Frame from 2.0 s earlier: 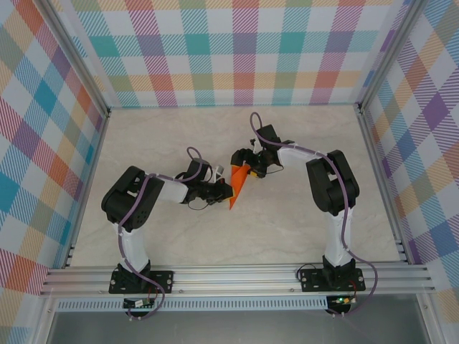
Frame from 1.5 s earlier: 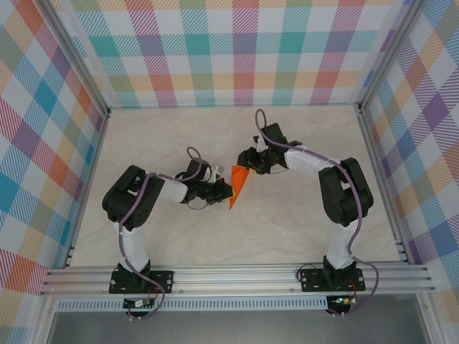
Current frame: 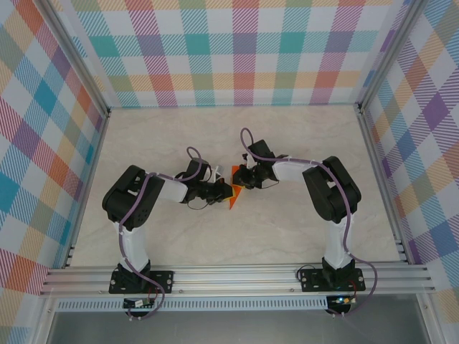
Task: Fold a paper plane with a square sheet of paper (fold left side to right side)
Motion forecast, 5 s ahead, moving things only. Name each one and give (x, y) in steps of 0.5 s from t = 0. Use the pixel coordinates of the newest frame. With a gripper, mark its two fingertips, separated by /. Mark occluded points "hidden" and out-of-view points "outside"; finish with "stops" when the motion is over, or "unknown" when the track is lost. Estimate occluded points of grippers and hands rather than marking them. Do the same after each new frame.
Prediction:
orange paper plane: (237, 182) (237, 182) (238, 182) (238, 182) (239, 183) (239, 183) (239, 183) (239, 183) (239, 183) (241, 179) (250, 166)
robot's right gripper: (234, 183)/(236, 184) (235, 184)/(238, 185) (238, 185)/(241, 186) (238, 185)/(241, 186) (238, 185)/(241, 186) (238, 185)/(241, 186) (240, 186)/(240, 186) (235, 189)/(235, 189) (241, 185)/(241, 185) (247, 178)/(247, 178) (259, 160)/(260, 160)

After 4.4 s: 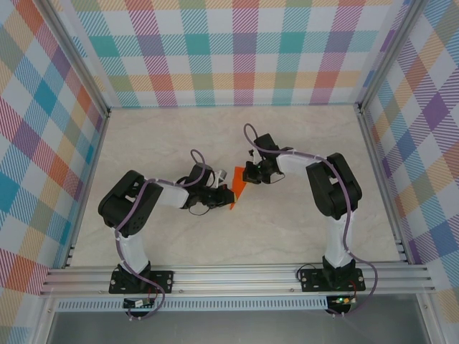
orange paper plane: (239, 183) (250, 166) (247, 167) (245, 169) (245, 170) (243, 172) stops
robot's left gripper: (235, 201)/(235, 201) (234, 202)/(234, 202) (235, 193)/(235, 193) (247, 182)/(247, 182) (245, 189)/(245, 189) (238, 197)/(238, 197) (240, 189)/(240, 189) stops
robot's right gripper: (245, 180)/(246, 180) (259, 161)/(259, 162) (256, 162)/(256, 162) (253, 165)/(253, 165) (252, 166)/(253, 166) (250, 169)/(250, 169) (250, 169)/(250, 169) (249, 169)/(250, 169) (245, 169)/(245, 169) (245, 169)/(246, 169) (250, 166)/(250, 166)

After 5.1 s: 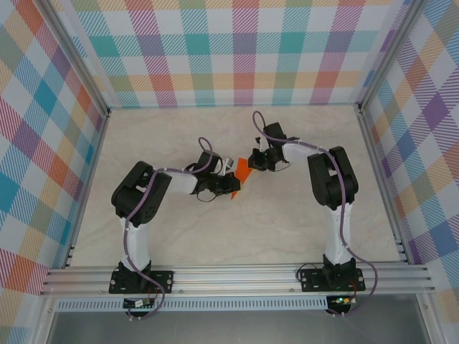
orange paper plane: (242, 173) (242, 173) (241, 175) (241, 175) (241, 175) (241, 189) (248, 197) (251, 195) (249, 190) (249, 181) (252, 161)
robot's left gripper: (240, 188)/(240, 188) (240, 188)/(240, 188) (239, 190)/(240, 190) (205, 173)/(215, 171) (180, 185)/(193, 181) (176, 186)/(189, 182) (168, 186)/(188, 180) (167, 187)/(190, 180) (167, 187)/(190, 180) (170, 187)/(194, 181) (175, 186)/(199, 183)
robot's right gripper: (250, 166)/(250, 166) (255, 161)/(255, 162) (269, 149)/(274, 152) (238, 157)/(259, 160) (239, 177)/(250, 178) (242, 181)/(242, 181) (257, 190)/(271, 191) (245, 208)/(264, 209) (245, 208)/(254, 209) (250, 183)/(250, 183) (252, 172)/(252, 172)

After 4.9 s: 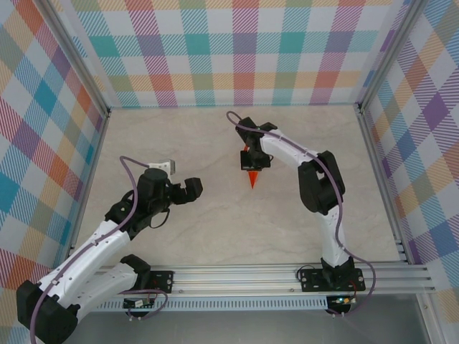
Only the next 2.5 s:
robot's left gripper: (174, 186)/(198, 182) (178, 187)/(202, 184) (183, 182)/(206, 180) (147, 172)/(171, 161) (133, 177)/(159, 172) (143, 175)/(167, 172)
robot's right gripper: (252, 170)/(252, 170) (251, 174)/(253, 174) (248, 172)/(258, 171) (283, 160)/(311, 159) (315, 180)/(340, 185) (303, 165)/(327, 166)

